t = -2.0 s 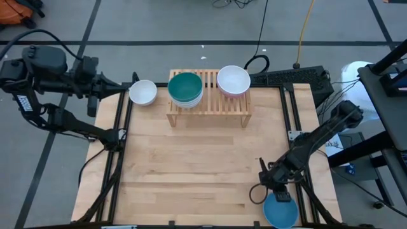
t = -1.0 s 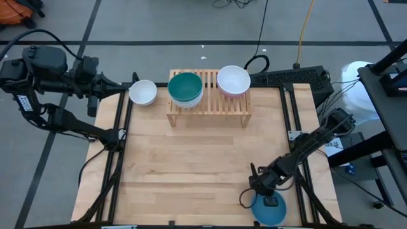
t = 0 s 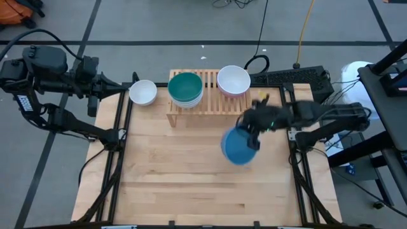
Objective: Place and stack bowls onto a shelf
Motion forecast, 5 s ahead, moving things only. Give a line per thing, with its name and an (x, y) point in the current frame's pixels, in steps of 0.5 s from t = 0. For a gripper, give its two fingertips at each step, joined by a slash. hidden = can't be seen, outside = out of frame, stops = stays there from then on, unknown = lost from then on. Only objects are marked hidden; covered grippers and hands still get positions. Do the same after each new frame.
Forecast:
blue bowl: (239, 146) (242, 96) (230, 67) (233, 70) (235, 72) (238, 75) (235, 77) (234, 78) stops
robot's left gripper: (127, 89)/(127, 89) (129, 89)/(129, 89) (138, 90)/(138, 90) stops
robot's right gripper: (236, 128)/(236, 128) (242, 78)/(242, 78) (231, 50)/(231, 50) (233, 48)/(233, 48) (240, 57)/(240, 57) (238, 63)/(238, 63) (235, 68)/(235, 68) (234, 70)/(235, 68) (236, 68)/(237, 62) (235, 53)/(236, 48) (233, 53)/(233, 53)

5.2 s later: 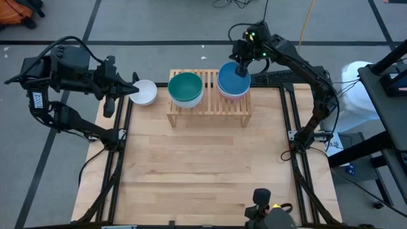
robot's left gripper: (139, 91)/(139, 91) (139, 91)/(139, 91) (140, 75)/(140, 76) (139, 63)/(142, 66) (142, 77)/(145, 78) (140, 72)/(143, 71) (140, 74)/(143, 72) (144, 89)/(147, 88) (143, 99)/(145, 101) (140, 103)/(142, 105) (141, 102)/(143, 104)
robot's right gripper: (230, 56)/(230, 56) (227, 61)/(227, 61) (245, 42)/(245, 42) (257, 44)/(257, 44) (261, 45)/(261, 45) (262, 46)/(262, 46) (259, 50)/(259, 50) stops

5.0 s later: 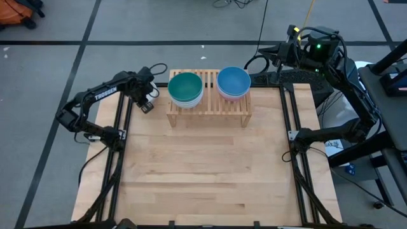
white bowl: (143, 93) (144, 92) (145, 91) (146, 90) (145, 90) (144, 90) (140, 86) (134, 74) (140, 54) (167, 43) (194, 38)
robot's left gripper: (141, 102)/(143, 104) (139, 104)/(141, 106) (143, 100)/(145, 102) (143, 100)/(144, 102) (144, 100)/(145, 103) (148, 101)/(149, 103) (148, 104)/(148, 104) (142, 95)/(142, 95) (145, 71)/(145, 71) (174, 61)/(174, 61) (199, 56)/(199, 56)
robot's right gripper: (259, 50)/(259, 50) (259, 49)/(259, 49) (259, 47)/(259, 47) (259, 47)/(259, 47) (259, 46)/(259, 46) (259, 46)/(259, 46) (259, 46)/(259, 46) (259, 46)/(259, 46) (268, 51)/(268, 51) (277, 57)/(277, 57) (295, 60)/(295, 60)

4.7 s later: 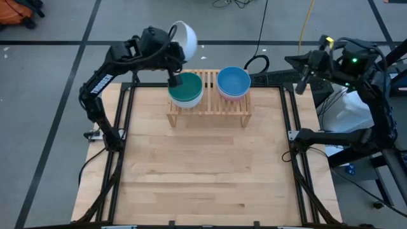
white bowl: (181, 41) (203, 36) (223, 86) (221, 126) (210, 138) (207, 141) (206, 151) (204, 153) (202, 155) (203, 152) (204, 150)
robot's left gripper: (185, 61)/(185, 61) (206, 58)/(206, 58) (224, 106)/(224, 106) (214, 150)/(214, 150) (202, 156)/(202, 156) (199, 159)/(199, 159) (197, 169)/(197, 169) (197, 170)/(197, 170) (195, 170)/(195, 170) (193, 169)/(193, 170) (200, 164)/(198, 167)
robot's right gripper: (284, 57)/(284, 57) (299, 62)/(299, 62) (297, 67)/(297, 67) (285, 83)/(285, 81) (273, 99)/(273, 95) (245, 120)/(243, 117) (223, 141)/(220, 137) (222, 152)/(219, 149) (216, 160)/(213, 158) (217, 160)/(217, 160) (219, 158)/(219, 158)

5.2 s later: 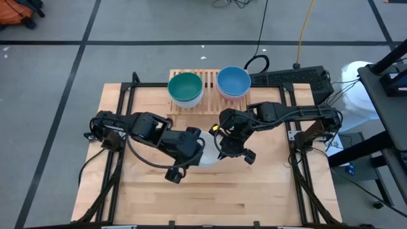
white bowl: (204, 149) (205, 144) (218, 107) (227, 84) (230, 81) (232, 79) stops
robot's left gripper: (200, 161)/(198, 164) (200, 154)/(199, 157) (193, 146)/(192, 149) (179, 113)/(179, 117) (173, 105)/(174, 108) (173, 102)/(174, 105) (173, 102)/(174, 106) (173, 103)/(174, 106) (172, 102)/(172, 105) (169, 99)/(169, 102) (168, 99)/(169, 102)
robot's right gripper: (219, 157)/(219, 157) (220, 155)/(220, 155) (224, 130)/(224, 130) (236, 97)/(236, 97) (240, 90)/(240, 90) (238, 95)/(238, 95) (237, 95)/(236, 92) (233, 80)/(233, 73) (218, 67)/(218, 66) (214, 67)/(214, 67) (213, 69)/(213, 69)

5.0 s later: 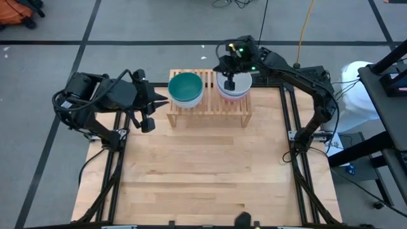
robot's left gripper: (168, 99)/(169, 102) (151, 85)/(152, 88) (126, 76)/(127, 79) (99, 69)/(100, 72) (80, 69)/(81, 72) (81, 83)/(81, 86) (87, 90)/(87, 93) (95, 94)/(95, 96) (96, 101)/(96, 103) (104, 105)/(104, 107) (123, 110)/(123, 113)
robot's right gripper: (213, 69)/(213, 69) (242, 57)/(242, 57) (276, 51)/(276, 51) (294, 55)/(294, 55) (307, 66)/(307, 66) (314, 78)/(314, 78) (313, 90)/(313, 90) (317, 98)/(317, 98) (300, 98)/(300, 98) (281, 98)/(281, 98) (270, 103)/(270, 103)

